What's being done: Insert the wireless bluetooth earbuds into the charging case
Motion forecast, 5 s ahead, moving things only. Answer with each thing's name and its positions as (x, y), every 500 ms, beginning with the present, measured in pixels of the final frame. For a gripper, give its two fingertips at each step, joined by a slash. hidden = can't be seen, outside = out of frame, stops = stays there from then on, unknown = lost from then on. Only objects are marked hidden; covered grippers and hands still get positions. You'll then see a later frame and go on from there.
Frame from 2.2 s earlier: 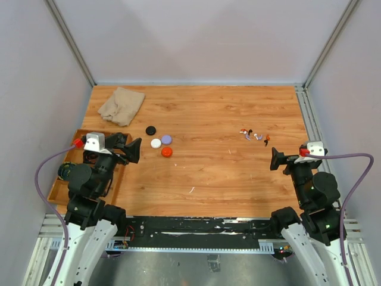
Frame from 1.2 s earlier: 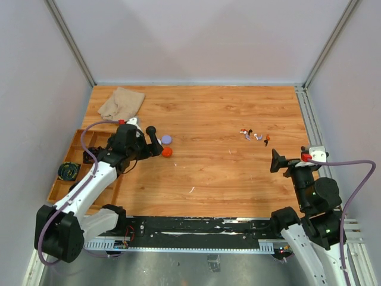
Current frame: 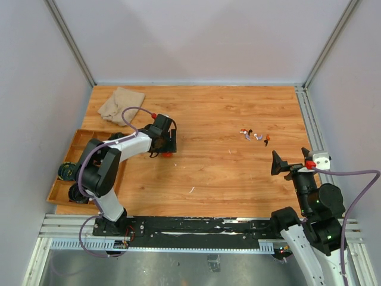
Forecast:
orange charging case: (167, 152) (168, 153) (171, 153) (178, 151) (181, 151) (185, 147) (189, 145) (190, 144) (194, 144) (199, 142) (205, 141)
robot's left gripper: (158, 150)/(173, 150) (161, 150)/(172, 150) (166, 151)/(176, 149) (175, 150)/(184, 146) (179, 154)/(185, 146) (184, 149)/(187, 140) (189, 148)/(191, 138) (189, 149)/(190, 139) (189, 149)/(190, 139) (191, 148)/(194, 139) (185, 146)/(195, 142)
robot's right gripper: (274, 150)/(302, 147) (274, 150)/(302, 147) (261, 148)/(286, 143) (240, 146)/(259, 141) (211, 148)/(229, 141) (189, 152)/(206, 143) (187, 146)/(199, 140) (187, 146)/(195, 142) (189, 145)/(193, 143) (195, 148)/(199, 145) (206, 141)/(209, 138)

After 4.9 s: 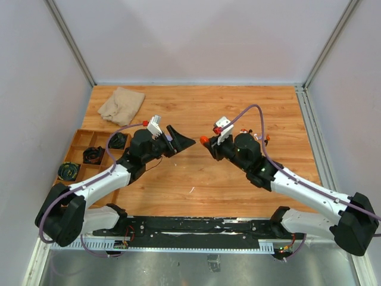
orange charging case: (205, 141) (207, 140) (205, 149) (203, 154) (202, 156) (201, 157) (200, 157) (196, 158) stops
robot's left gripper: (185, 147)/(194, 141) (190, 142)/(198, 153) (197, 147)/(199, 167) (200, 152)/(200, 164) (202, 156)/(201, 162) (202, 158)/(202, 162) (200, 156)/(200, 161) (196, 156)/(197, 161) (196, 155)/(196, 160) (194, 154)/(195, 164) (194, 155)/(195, 163)
robot's right gripper: (205, 142)/(208, 139) (207, 141)/(210, 137) (207, 150)/(208, 146) (203, 155)/(204, 151) (202, 158)/(203, 153) (202, 159)/(202, 154) (203, 157)/(204, 148) (201, 162)/(201, 150) (198, 161)/(198, 156) stops

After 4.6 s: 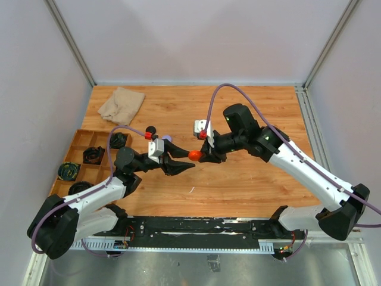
orange charging case: (195, 155) (193, 157) (193, 158) (192, 158) (191, 159) (190, 158) (191, 157) (191, 158) (191, 158) (188, 154) (186, 153)
robot's left gripper: (194, 154)/(195, 164) (194, 156)/(195, 162) (194, 157)/(195, 162) (192, 158)/(193, 164) (191, 159)/(192, 165) (191, 157)/(192, 162) (192, 158)/(193, 163) (192, 160)/(193, 165) (192, 160)/(192, 166) (188, 154)/(190, 159) (186, 154)/(187, 159)
robot's right gripper: (199, 160)/(199, 155) (197, 161)/(197, 156) (197, 163)/(197, 150) (196, 159)/(198, 143) (198, 151)/(201, 135) (196, 162)/(199, 142) (194, 159)/(197, 139) (195, 157)/(199, 137) (195, 156)/(200, 136) (213, 139)/(225, 125) (244, 129)/(258, 125)

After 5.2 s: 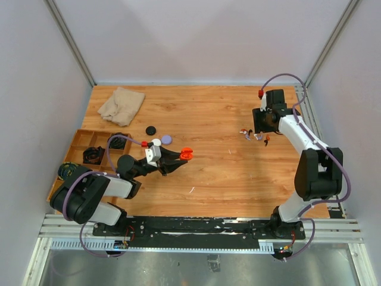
orange earbud: (268, 137) (268, 137) (268, 137) (268, 137) (264, 138) (240, 145) hidden hidden hidden (221, 161) (221, 161)
robot's right gripper: (256, 131)/(267, 130) (262, 137)/(269, 137) (267, 136)/(273, 136) (267, 138)/(270, 138) (267, 134)/(270, 134) (232, 148)/(235, 147) (216, 163)/(219, 162) (216, 165)/(222, 160) (221, 164)/(227, 159) (224, 158)/(231, 153) (223, 158)/(230, 155)

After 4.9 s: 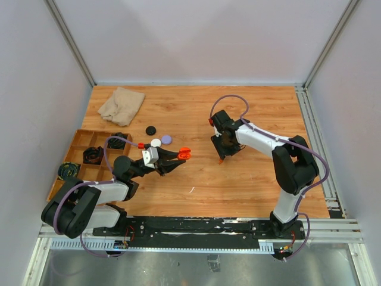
robot's right gripper: (223, 158)/(231, 155) (220, 159)/(226, 157) (220, 160)/(223, 159) (219, 152)/(222, 151) (210, 136)/(213, 134) (195, 137)/(197, 134) (186, 147)/(188, 143) (182, 149)/(183, 146) stops

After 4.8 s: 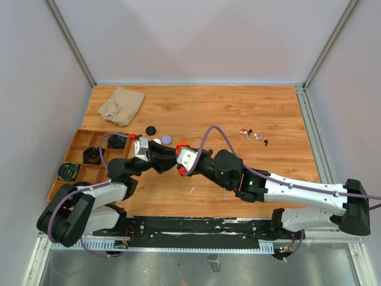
orange charging case: (182, 149) (181, 148) (180, 147) (179, 147) (179, 146) (179, 146) (180, 146) (180, 146) (179, 147) (178, 146) (173, 143)
orange earbud: hidden hidden hidden hidden hidden hidden hidden hidden hidden (191, 159) (189, 150)
robot's left gripper: (183, 151)/(184, 156) (183, 150)/(184, 154) (181, 149)/(183, 153) (181, 149)/(183, 153) (180, 148)/(182, 152) (180, 148)/(182, 152) (180, 148)/(182, 153) (180, 148)/(182, 153) (180, 148)/(182, 153) (180, 149)/(181, 154) (177, 145)/(179, 149)
robot's right gripper: (181, 151)/(183, 147) (180, 156)/(184, 148) (180, 154)/(191, 136) (176, 148)/(191, 130) (181, 149)/(196, 131) (189, 145)/(205, 128) (181, 149)/(197, 131) (182, 146)/(199, 129) (180, 143)/(198, 127) (181, 144)/(199, 127) (201, 147)/(217, 133)

